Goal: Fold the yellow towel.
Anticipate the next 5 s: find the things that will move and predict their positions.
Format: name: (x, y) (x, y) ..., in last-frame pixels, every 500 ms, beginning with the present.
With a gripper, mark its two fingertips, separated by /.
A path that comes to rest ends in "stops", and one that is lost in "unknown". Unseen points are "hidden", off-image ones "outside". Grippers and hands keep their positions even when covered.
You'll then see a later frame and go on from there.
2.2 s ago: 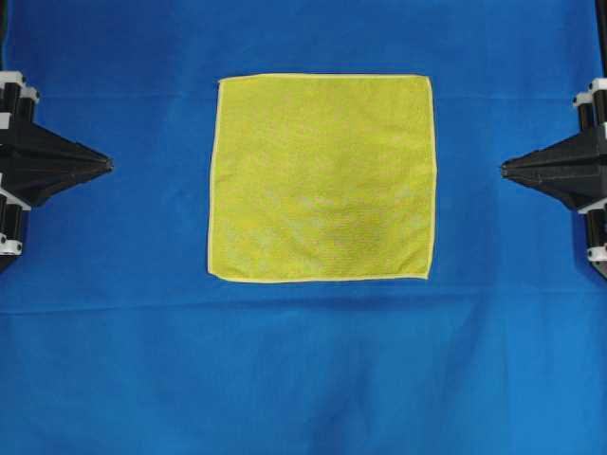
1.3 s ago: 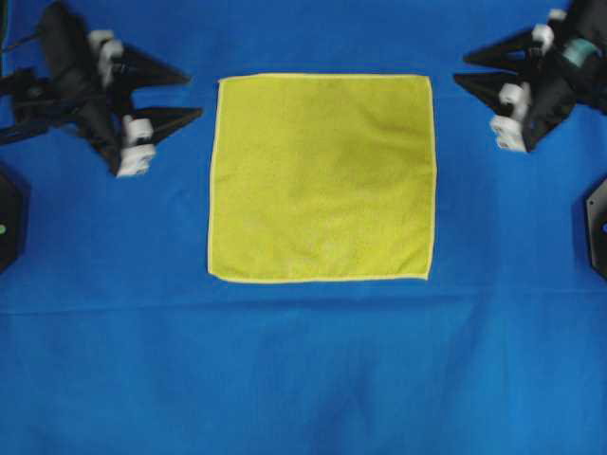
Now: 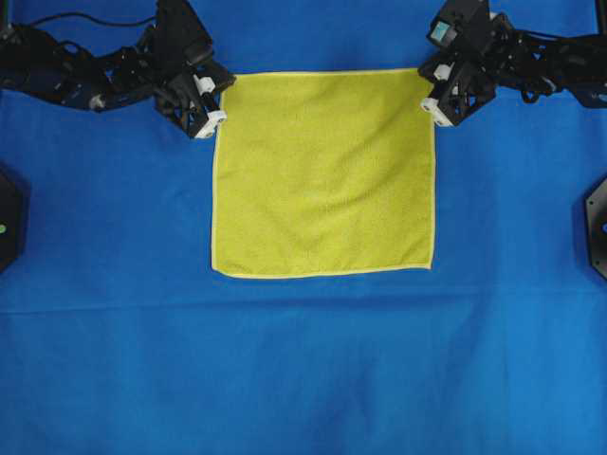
yellow towel: (324, 173) (326, 165) (326, 169) (325, 199) (324, 214) (325, 216) (325, 216) (325, 216) (326, 215) (328, 211) (332, 204)
robot's left gripper: (232, 75)/(235, 80) (238, 54)/(241, 60) (231, 83)/(233, 90) (228, 180)/(228, 187) (223, 235)/(223, 242) (217, 235)/(214, 263) (219, 218)/(215, 261) (235, 153)/(239, 195) (230, 143)/(236, 181) (231, 169)/(232, 177) (226, 169)/(227, 178)
robot's right gripper: (419, 80)/(429, 67) (426, 69)/(436, 55) (426, 80)/(436, 65) (427, 177)/(433, 160) (430, 233)/(434, 216) (431, 258)/(437, 231) (425, 270)/(433, 218) (421, 188)/(442, 142) (420, 191)/(442, 148) (426, 183)/(433, 168) (434, 161)/(442, 146)

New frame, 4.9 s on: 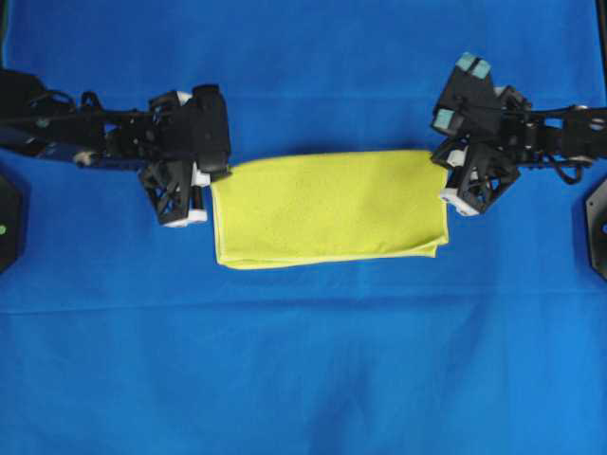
yellow towel: (330, 208) (341, 182) (352, 156) (346, 153) (360, 151) (426, 160) (389, 169) (361, 174) (353, 178) (334, 188) (328, 191)
robot's left gripper: (227, 169)/(227, 177) (221, 170)/(221, 180) (242, 203)/(241, 213) (324, 262)/(321, 272) (359, 268)/(357, 279) (438, 282)/(435, 292) (368, 277)/(366, 287) (344, 277)/(343, 286) (342, 270)/(336, 300) (311, 236)/(299, 299) (254, 173)/(250, 238)
robot's right gripper: (433, 168)/(441, 152) (447, 139)/(456, 121) (435, 99)/(445, 83) (363, 25)/(374, 8) (358, 19)/(369, 2) (449, 30)/(461, 15) (377, 45)/(388, 29) (339, 49)/(348, 33) (328, 64)/(355, 13) (332, 58)/(357, 9) (388, 93)/(410, 38)

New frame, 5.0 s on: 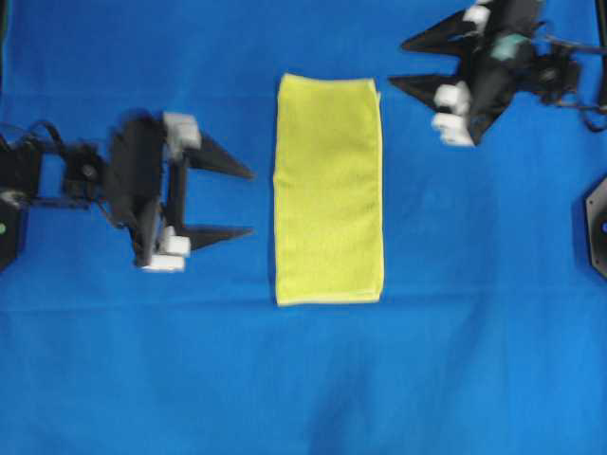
yellow towel: (328, 191) (328, 191) (328, 191) (328, 191) (328, 190) (328, 189) (328, 181) (326, 164) (326, 192) (324, 213) (323, 219)
robot's left gripper: (255, 175)/(250, 240) (216, 125)/(222, 189) (223, 118)/(230, 180) (265, 67)/(282, 120) (281, 65)/(301, 109) (297, 87)/(301, 95) (295, 85)/(299, 94) (293, 56)/(297, 65) (294, 122)/(296, 133) (285, 234)/(284, 245) (284, 249)/(283, 259)
robot's right gripper: (386, 92)/(408, 38) (439, 131)/(455, 77) (435, 126)/(454, 73) (392, 96)/(419, 50) (364, 102)/(389, 61) (367, 101)/(378, 82) (370, 94)/(379, 80) (375, 69)/(385, 54) (378, 123)/(386, 107) (373, 219)/(378, 201) (371, 234)/(375, 216)

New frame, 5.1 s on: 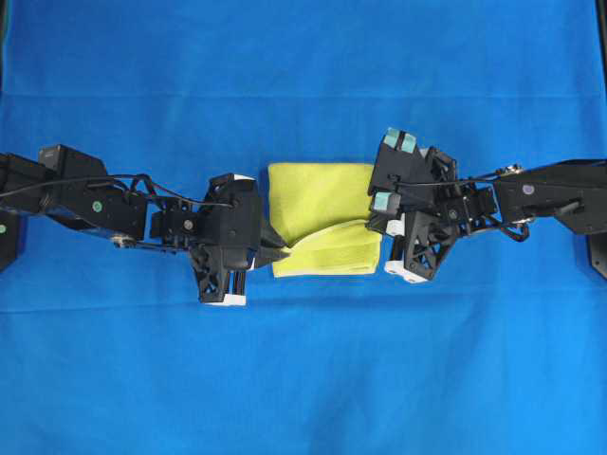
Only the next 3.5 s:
robot's left gripper: (287, 249)/(286, 259) (286, 234)/(282, 274) (247, 219)/(240, 266) (147, 180)/(139, 232) (95, 170)/(91, 218) stops
robot's right gripper: (370, 234)/(375, 216) (365, 265)/(376, 213) (389, 256)/(395, 193) (483, 214)/(487, 145) (520, 208)/(524, 144) stops

